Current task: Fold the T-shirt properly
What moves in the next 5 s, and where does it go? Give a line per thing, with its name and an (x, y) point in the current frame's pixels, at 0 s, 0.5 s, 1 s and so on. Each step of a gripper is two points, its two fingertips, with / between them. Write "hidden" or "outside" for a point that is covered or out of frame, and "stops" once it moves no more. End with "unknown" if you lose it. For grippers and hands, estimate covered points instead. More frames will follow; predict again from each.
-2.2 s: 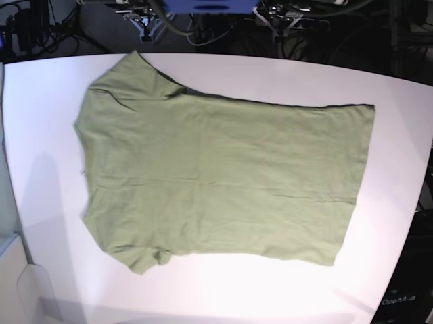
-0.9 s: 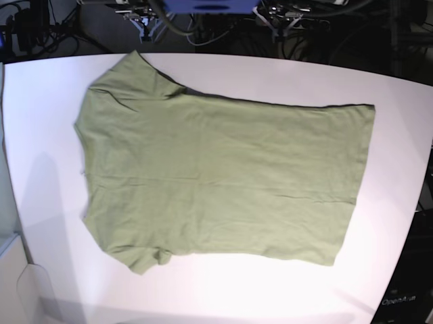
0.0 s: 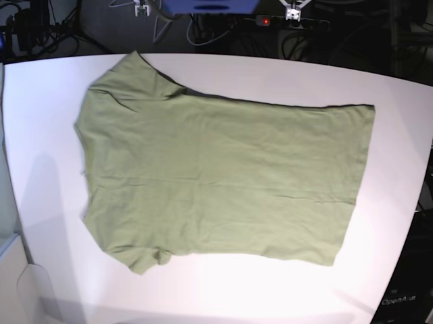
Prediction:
robot's left gripper: (283, 7)/(283, 7) outside outside outside (339, 48)/(339, 48) (383, 88)/(383, 88) (402, 106)/(402, 106) (412, 123)/(412, 123) (415, 118)/(415, 118) (406, 121)/(395, 121) (387, 116)/(371, 117)
robot's right gripper: (152, 2)/(152, 2) outside outside outside (98, 38)/(98, 39) (114, 82)/(96, 81) (107, 103)/(92, 94) (106, 92)/(94, 80) (127, 82)/(119, 75) (125, 76)/(125, 76) (124, 77)/(124, 77)

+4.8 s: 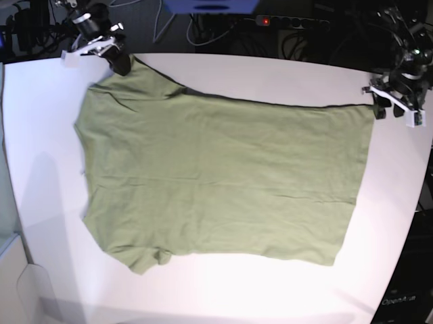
green T-shirt: (214, 171) (214, 171) (214, 171) (215, 173) (218, 177) (222, 185) (223, 190) (224, 196) (223, 197) (221, 197) (220, 196)
robot's left gripper: (395, 117)/(378, 118) (378, 122)/(362, 122) (368, 123)/(356, 123) (363, 121)/(362, 121) (358, 121)/(356, 121) (368, 135)/(367, 135) (369, 155)/(367, 155) (392, 163)/(390, 163) (372, 157)/(371, 156) (366, 151)/(365, 150) (358, 145)/(356, 144)
robot's right gripper: (125, 77)/(124, 76) (129, 80)/(128, 79) (128, 83)/(128, 83) (130, 87)/(130, 87) (127, 112)/(127, 112) (124, 155)/(123, 155) (120, 179)/(120, 179) (119, 200)/(119, 200) (116, 200)/(115, 200) (108, 207)/(108, 207) (84, 198)/(84, 197)

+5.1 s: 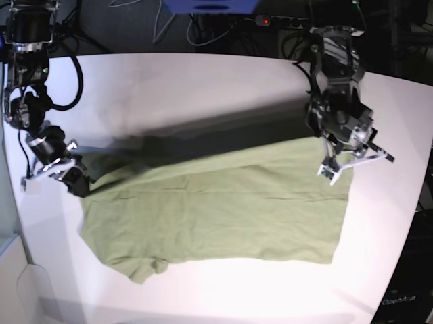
green T-shirt: (219, 195) (214, 202) (212, 207) (211, 209) (210, 212) (208, 214) (208, 214) (207, 215) (207, 215) (207, 213) (209, 200)
robot's left gripper: (358, 146)/(357, 145) (360, 166)/(359, 165) (360, 180)/(358, 179) (345, 197)/(343, 196) (341, 217)/(340, 217) (354, 212)/(352, 212) (359, 217)/(341, 213) (359, 204)/(337, 200) (347, 200)/(327, 196) (328, 190)/(326, 190) (339, 167)/(338, 167)
robot's right gripper: (85, 198)/(84, 197) (84, 213)/(83, 213) (89, 218)/(89, 217) (96, 225)/(95, 224) (101, 222)/(100, 222) (103, 225)/(102, 225) (103, 225)/(102, 225) (93, 221)/(88, 220) (100, 205)/(93, 203) (95, 187)/(95, 187) (94, 166)/(93, 166)

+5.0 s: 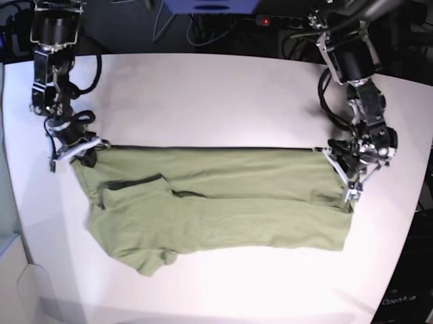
green T-shirt: (209, 200) (210, 172) (207, 144) (207, 136) (208, 132) stops
robot's left gripper: (339, 167)/(338, 167) (343, 139)/(342, 138) (338, 105)/(337, 104) (339, 100)/(338, 99) (346, 99)/(345, 99) (347, 103)/(345, 103) (353, 117)/(351, 116) (393, 133)/(375, 131) (396, 163)/(370, 157) (388, 181)/(364, 176) (396, 184)/(373, 179)
robot's right gripper: (94, 166)/(93, 166) (89, 126)/(89, 126) (82, 95)/(81, 95) (85, 89)/(85, 88) (87, 93)/(87, 93) (79, 92)/(79, 92) (77, 102)/(76, 102) (80, 124)/(80, 124) (103, 173)/(70, 182) (124, 225)/(96, 232) (152, 221)/(126, 227)

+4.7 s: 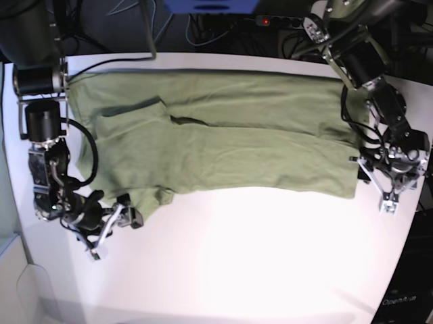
green T-shirt: (209, 133) (209, 133) (209, 133) (209, 133) (210, 134) (212, 136) (215, 137) (216, 129) (219, 117) (219, 109) (218, 102)
robot's left gripper: (392, 183)/(369, 178) (395, 183)/(372, 178) (388, 180)/(365, 176) (371, 189)/(349, 188) (361, 188)/(340, 188) (348, 191)/(347, 191) (355, 195)/(353, 196) (349, 187)/(348, 187) (355, 174)/(354, 173) (344, 152)/(342, 152) (360, 143)/(359, 143)
robot's right gripper: (139, 227)/(112, 234) (151, 218)/(125, 223) (139, 218)/(138, 218) (140, 214)/(139, 214) (140, 213)/(139, 214) (140, 213)/(139, 214) (139, 211)/(138, 212) (120, 202)/(119, 202) (123, 155)/(122, 156) (134, 119)/(133, 119) (112, 104)/(110, 105)

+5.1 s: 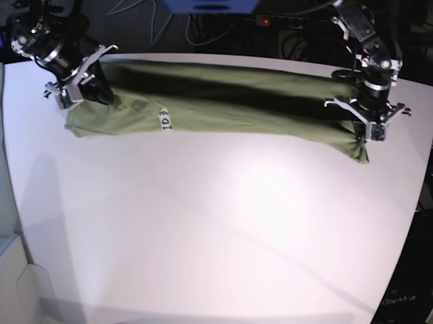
green T-shirt: (219, 101) (218, 99) (218, 97) (217, 96) (216, 95) (216, 105) (215, 114) stops
robot's left gripper: (360, 142)/(359, 142) (358, 127)/(357, 127) (364, 122)/(363, 122) (374, 121)/(372, 121) (375, 116)/(373, 116) (366, 108)/(365, 108) (349, 135)/(347, 135) (341, 148)/(339, 147) (359, 147)/(358, 146) (365, 138)/(364, 137) (359, 121)/(358, 120)
robot's right gripper: (112, 104)/(111, 105) (112, 104)/(111, 104) (110, 110)/(110, 110) (110, 110)/(109, 110) (109, 116)/(108, 116) (108, 121)/(107, 121) (107, 127)/(106, 127) (102, 137)/(101, 137) (102, 137)/(101, 137) (102, 139)/(101, 139) (103, 141)/(102, 141)

